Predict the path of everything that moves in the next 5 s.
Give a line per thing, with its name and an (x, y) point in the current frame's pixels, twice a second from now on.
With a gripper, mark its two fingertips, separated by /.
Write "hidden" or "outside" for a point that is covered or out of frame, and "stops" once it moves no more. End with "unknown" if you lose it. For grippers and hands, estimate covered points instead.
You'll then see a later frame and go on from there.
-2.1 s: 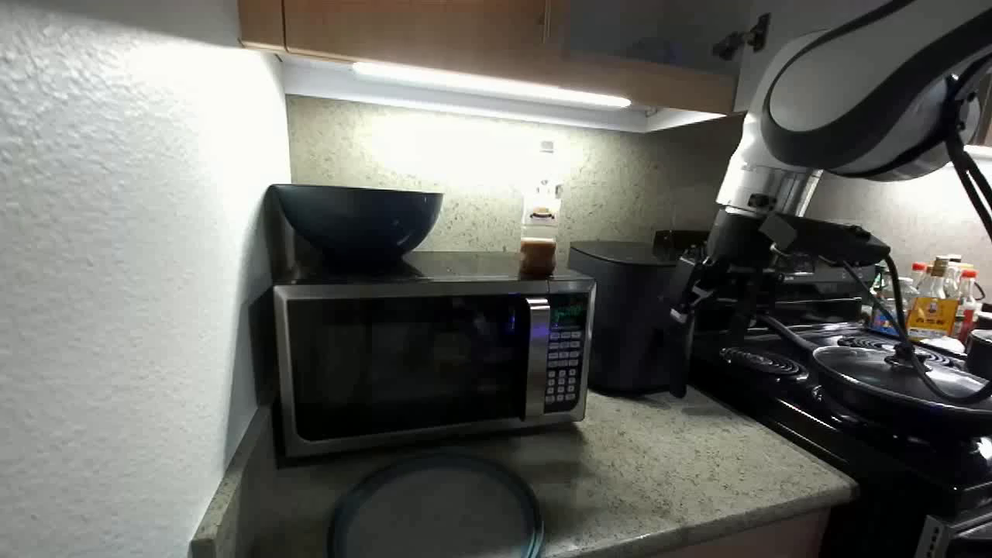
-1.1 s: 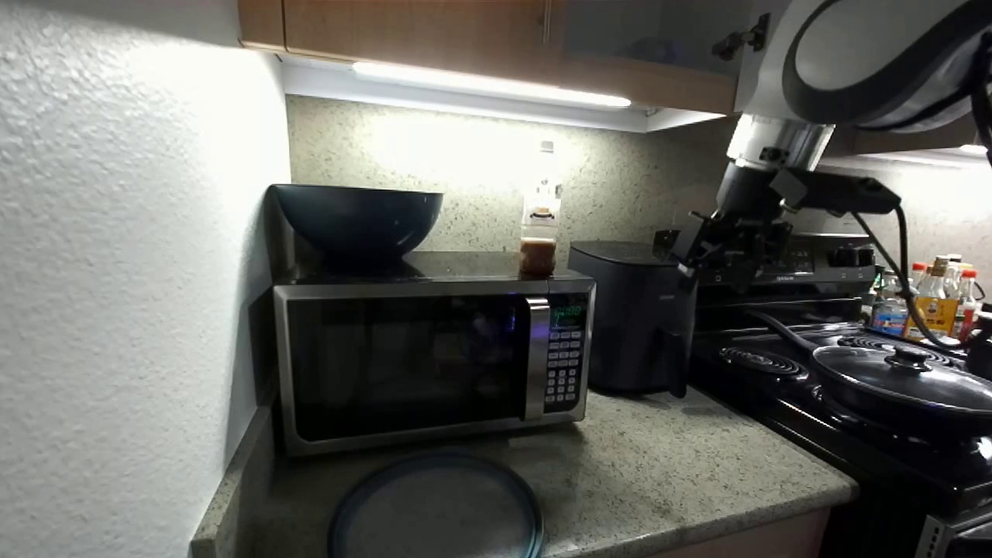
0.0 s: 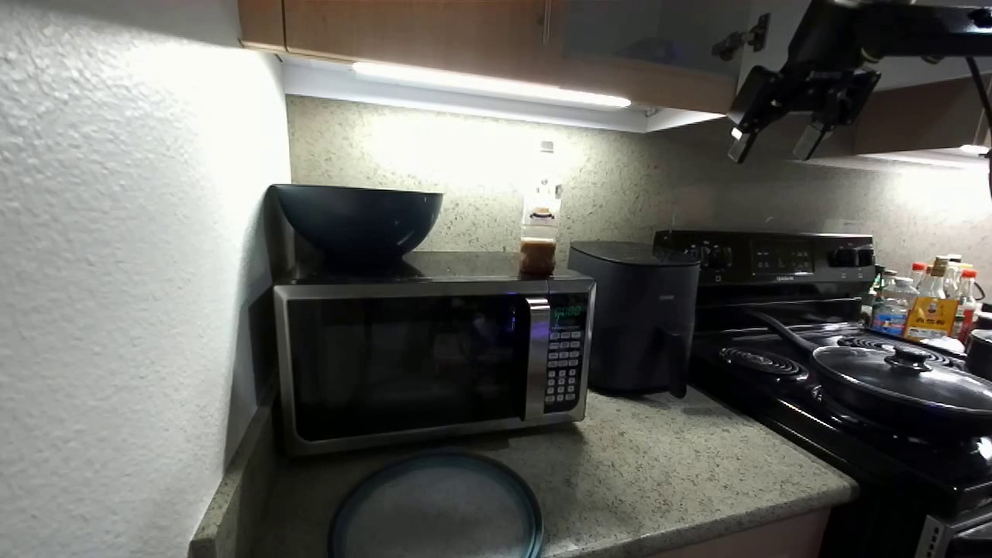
gripper: (799, 157)/(738, 160) (802, 63)/(742, 67) (782, 30)/(725, 36) (779, 20)/(722, 25) outside outside outside (741, 7)/(693, 1) (732, 16)/(684, 10) (715, 35)/(670, 30) (711, 41)/(666, 35)

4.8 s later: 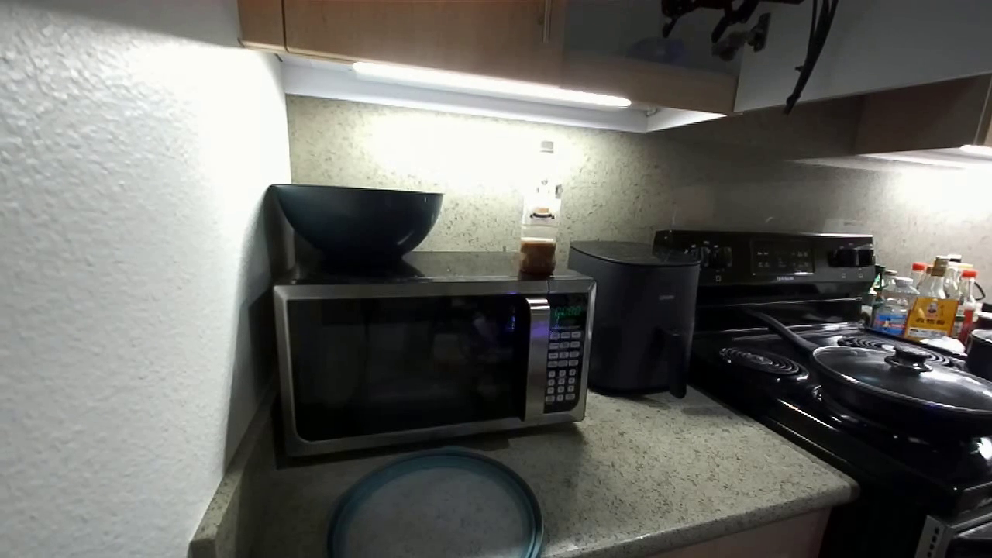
gripper: (713, 39)/(668, 34) (704, 55)/(661, 48) (702, 63)/(660, 56) (686, 51)/(654, 44) (675, 46)/(661, 41) (682, 51)/(680, 50) (693, 53)/(671, 47) (704, 51)/(664, 40) (704, 50)/(663, 38) (696, 23)/(655, 9) (687, 35)/(646, 22)

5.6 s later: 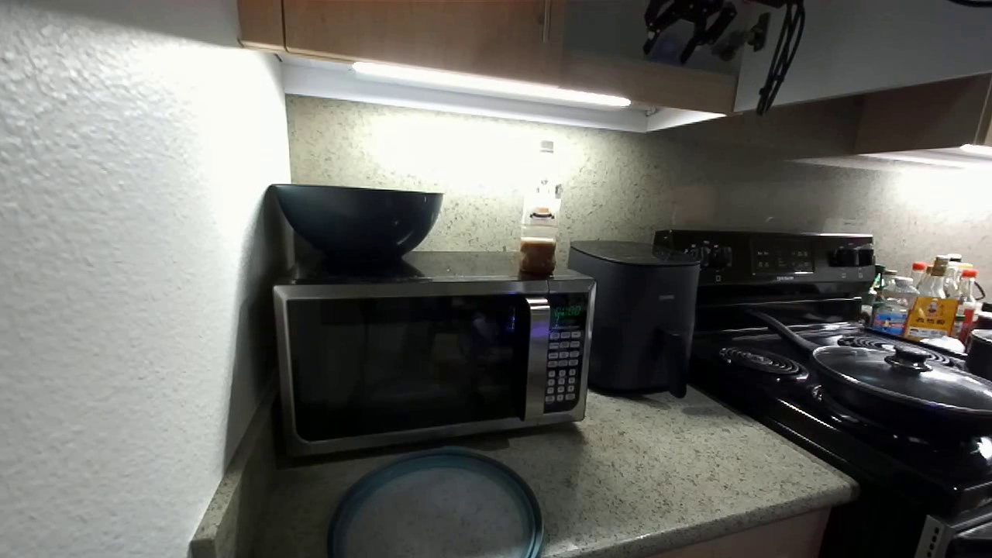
small purple bowl: (662, 54) (659, 54) (653, 54) (657, 54) (662, 54) (662, 54) (664, 54) (678, 54) (687, 55) (701, 58) (698, 59)
gripper: (682, 61)/(648, 52) (669, 62)/(655, 58) (664, 57)/(661, 56) (676, 56)/(654, 50) (677, 46)/(636, 36) (695, 45)/(646, 43) (692, 53)/(644, 51) (702, 61)/(661, 62) (697, 63)/(680, 63) (725, 26)/(724, 26) outside

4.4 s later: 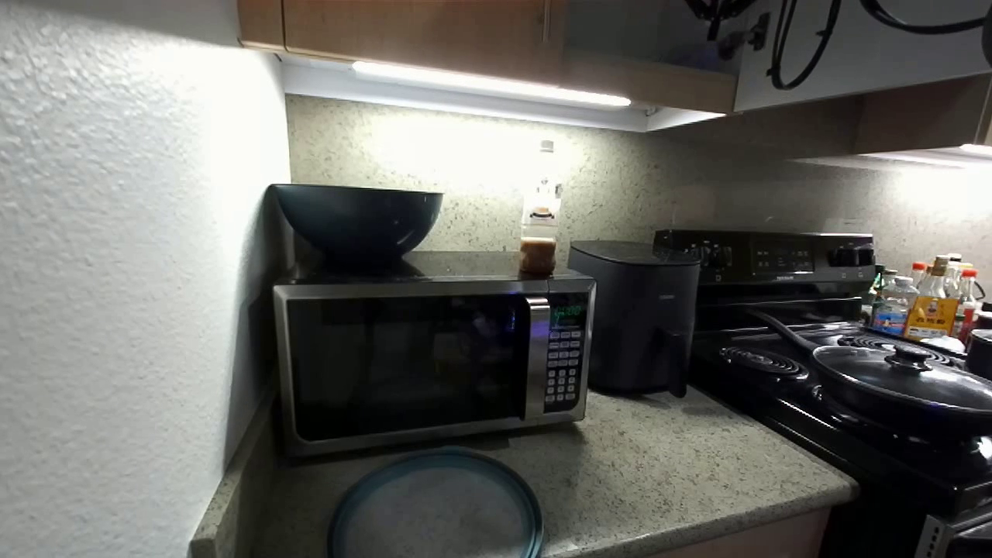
gripper: (714, 38)/(714, 38) outside outside (773, 3)/(736, 4) (750, 43)/(699, 39) (742, 52)/(692, 48) (737, 52)/(688, 50) (718, 52)/(673, 49) (713, 58)/(669, 53) (697, 63)/(661, 59) (682, 71)/(667, 69)

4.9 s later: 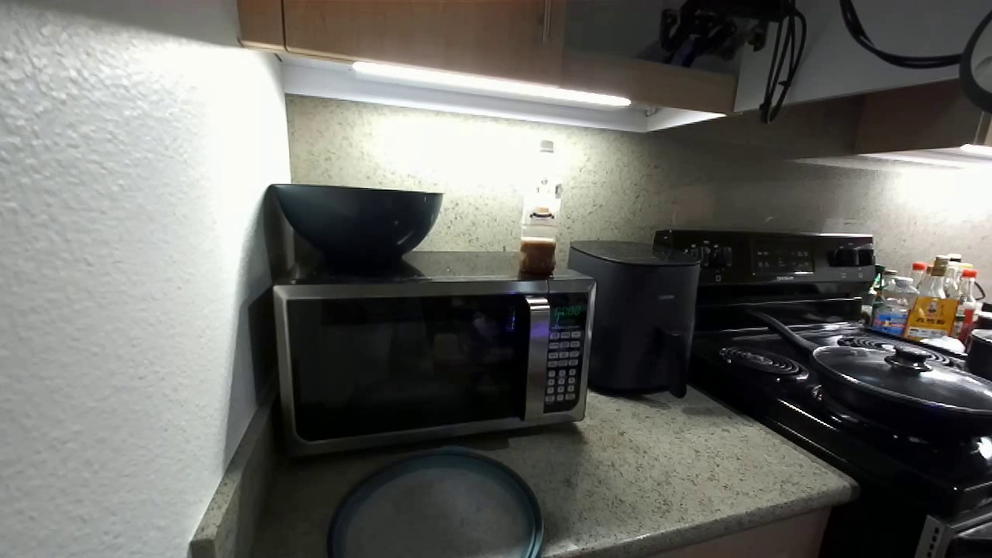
gripper: (684, 71)/(666, 68) (679, 69)/(673, 69) (722, 61)/(692, 62) (739, 49)/(689, 52) (738, 35)/(690, 37) (749, 47)/(702, 49) (746, 51)/(699, 53) (732, 51)/(685, 52) (737, 54)/(690, 55) (736, 55)/(689, 56) (722, 60)/(678, 58)

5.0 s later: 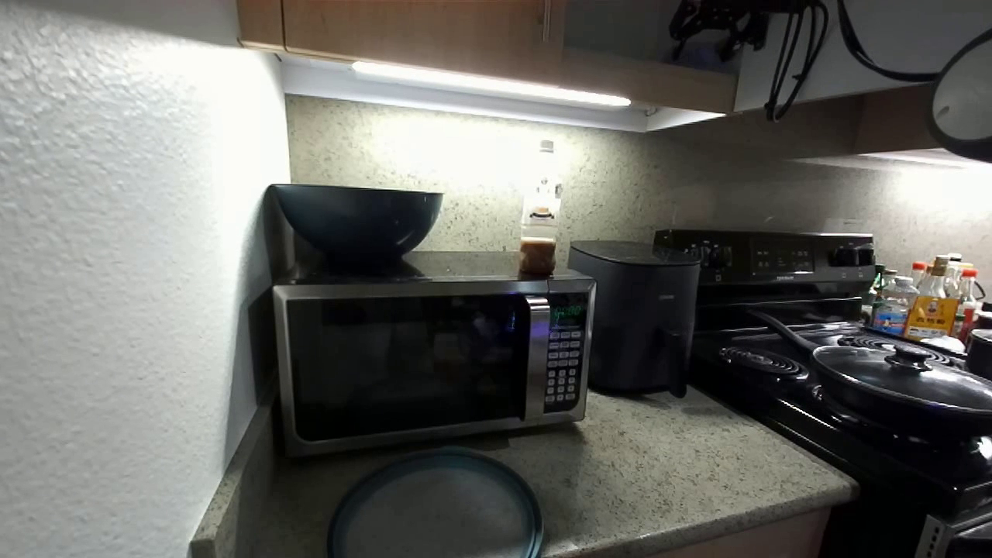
gripper: (722, 60)/(678, 58) (718, 52)/(687, 48) (710, 55)/(701, 53) (698, 52)/(697, 51) (696, 39)/(674, 36) (713, 25)/(670, 21) (727, 19)/(680, 17) (716, 39)/(669, 37) (715, 55)/(669, 54) (718, 51)/(678, 50) (711, 52)/(688, 51)

